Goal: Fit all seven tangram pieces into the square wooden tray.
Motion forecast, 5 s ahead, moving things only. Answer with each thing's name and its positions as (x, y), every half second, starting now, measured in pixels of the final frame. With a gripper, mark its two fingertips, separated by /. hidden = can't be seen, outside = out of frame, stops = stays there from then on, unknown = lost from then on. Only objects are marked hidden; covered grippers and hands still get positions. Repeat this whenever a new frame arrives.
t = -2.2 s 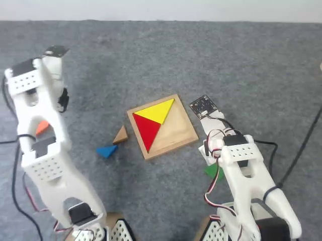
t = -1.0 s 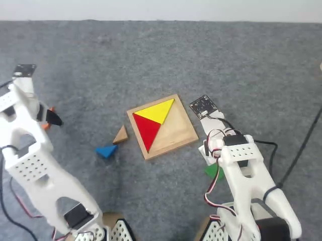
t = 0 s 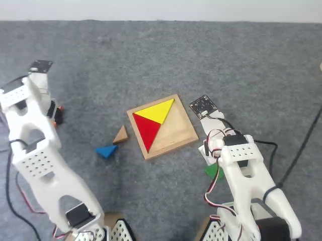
orange parallelogram: (55, 118) (72, 112) (95, 107) (130, 106) (160, 108) (172, 119) (172, 119) (172, 119) (174, 120) (177, 120) (177, 120)
left gripper: (49, 119)/(59, 123) (67, 113)/(76, 115) (91, 107)/(100, 110) (125, 104)/(135, 107) (155, 104)/(166, 107) (168, 115)/(181, 119) (167, 116)/(188, 120) (167, 116)/(186, 122) (168, 120)/(187, 127) (172, 123)/(192, 130) (171, 117)/(192, 125)

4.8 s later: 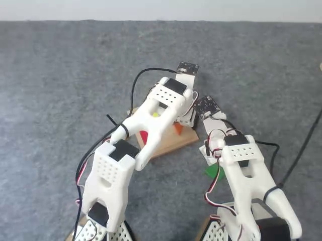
left gripper: (173, 122)/(194, 130) (169, 111)/(188, 118) (149, 98)/(168, 103) (116, 100)/(135, 103) (96, 128)/(117, 128) (89, 140)/(110, 139) (90, 140)/(111, 141) (90, 141)/(111, 141) (95, 139)/(116, 140) (104, 135)/(124, 139) (111, 132)/(130, 138)
right gripper: (209, 155)/(219, 151) (209, 155)/(218, 151) (208, 155)/(218, 151) (208, 155)/(218, 151) (208, 155)/(218, 150) (228, 140)/(238, 137) (219, 146)/(230, 141) (205, 164)/(217, 158) (207, 167)/(219, 161) (209, 163)/(220, 158) (211, 159)/(221, 155)

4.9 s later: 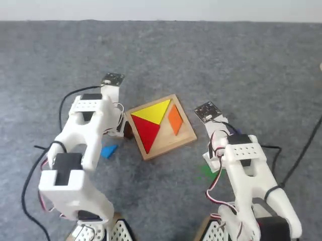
small brown triangle: (120, 135) (114, 136) (107, 139) (105, 137) (103, 133) (101, 130) (101, 129) (102, 128) (102, 126) (104, 128) (106, 131)
left gripper: (111, 133)/(130, 139) (109, 130)/(126, 135) (102, 130)/(118, 135) (95, 132)/(116, 139) (94, 130)/(115, 137) (93, 129)/(115, 135) (95, 130)/(118, 135) (96, 127)/(117, 131) (96, 122)/(111, 126) (99, 121)/(112, 125) (100, 119)/(113, 124)

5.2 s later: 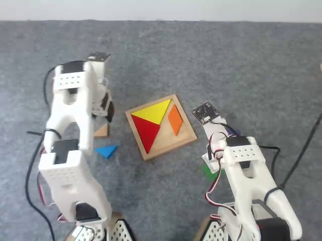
small brown triangle: (103, 132) (103, 132) (107, 125) (113, 116) hidden (171, 128) (172, 130) stops
left gripper: (94, 116)/(110, 122) (95, 127)/(111, 133) (101, 125)/(114, 131) (111, 118)/(120, 122) (153, 119)/(163, 124) (165, 127)/(174, 132) (167, 128)/(179, 135) (165, 127)/(178, 135) (166, 119)/(178, 126) (162, 109)/(172, 115) (163, 118)/(171, 123)

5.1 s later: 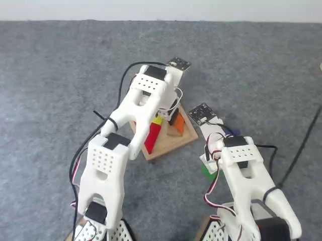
orange parallelogram: (177, 120) (177, 118) (177, 119) (177, 119) (177, 119) (176, 116) (174, 109) (174, 107) (173, 107) (172, 106) (169, 102)
small brown triangle: (173, 131) (173, 130) (173, 130) hidden hidden hidden hidden hidden hidden (167, 112) (166, 110)
square wooden tray: (162, 127) (162, 127) (162, 127) (162, 127) (162, 127) (162, 125) (162, 121) (162, 120) (162, 120) (161, 119) (160, 117)
large yellow triangle: (154, 112) (154, 112) (154, 112) (154, 112) (154, 112) (154, 111) (153, 109) (152, 108) (152, 108) (152, 108) (150, 106)
large red triangle: (147, 132) (147, 132) (147, 132) (147, 132) (147, 132) (148, 130) (149, 128) (149, 127) stops
left gripper: (163, 119)/(171, 125) (159, 106)/(168, 111) (157, 88)/(168, 92) (111, 112)/(127, 113) (87, 121)/(105, 120) (81, 121)/(100, 119) stops
right gripper: (209, 160)/(219, 156) (209, 160)/(219, 156) (209, 160)/(219, 156) (197, 167)/(206, 160) (181, 156)/(189, 150) (169, 138)/(176, 132) (166, 125)/(174, 120) (168, 125)/(176, 119) (170, 125)/(178, 120) (170, 118)/(178, 113) (173, 114)/(182, 109)

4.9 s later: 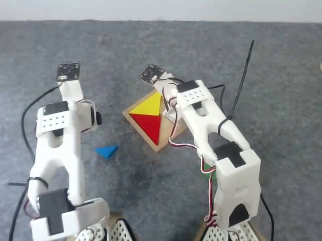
green square: (212, 170) (212, 170) hidden hidden hidden hidden hidden hidden hidden hidden (168, 123)
right gripper: (169, 112)/(177, 107) (191, 119)/(201, 113) (202, 160)/(215, 153) (201, 174)/(216, 164) (200, 176)/(213, 166) (198, 168)/(210, 159) (184, 120)/(196, 110) (168, 123)/(176, 110) (168, 127)/(173, 112) (169, 128)/(172, 112) (173, 118)/(178, 101)

